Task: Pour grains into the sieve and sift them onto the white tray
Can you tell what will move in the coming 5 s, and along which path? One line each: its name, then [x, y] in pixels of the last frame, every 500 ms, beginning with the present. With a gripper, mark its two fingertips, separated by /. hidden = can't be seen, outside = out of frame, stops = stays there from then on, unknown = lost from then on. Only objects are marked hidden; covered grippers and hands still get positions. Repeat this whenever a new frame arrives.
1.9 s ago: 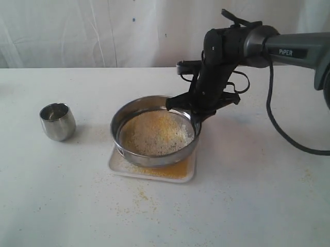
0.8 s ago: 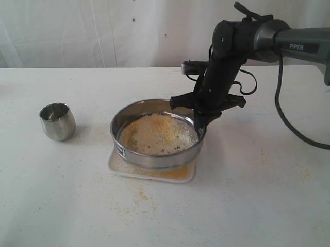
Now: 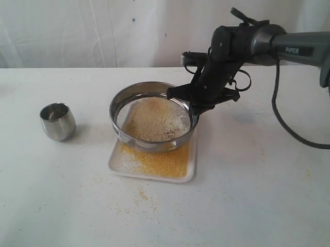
round metal sieve: [154, 117] [153, 130] [152, 116] [150, 121] [148, 125] [149, 132] [156, 131] [151, 123] [151, 124] [151, 126] [151, 127]
robot's right gripper: [191, 116]/[193, 116] [191, 122]/[193, 122] [189, 117]/[191, 117] [195, 123]/[197, 123] [190, 125]/[191, 125] [187, 123]/[188, 123] [193, 123]/[195, 123] [189, 117]/[190, 117] [190, 126]/[192, 126] [198, 119]/[200, 119] [192, 124]/[194, 124]

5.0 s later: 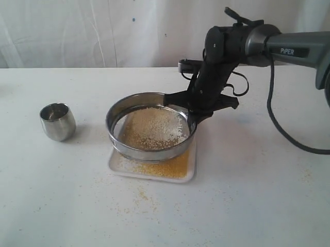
round metal sieve: [151, 127] [143, 123] [136, 118] [145, 107] [154, 116] [158, 114] [160, 120] [160, 130] stops
robot's right gripper: [192, 124]/[194, 124] [193, 121]/[195, 122] [175, 108]/[177, 107] [186, 94]/[188, 94] [194, 109]/[196, 109] [198, 111]/[200, 111] [197, 118]/[199, 118] [187, 118]/[207, 119] [240, 96]/[241, 96] [329, 76]/[329, 76] outside

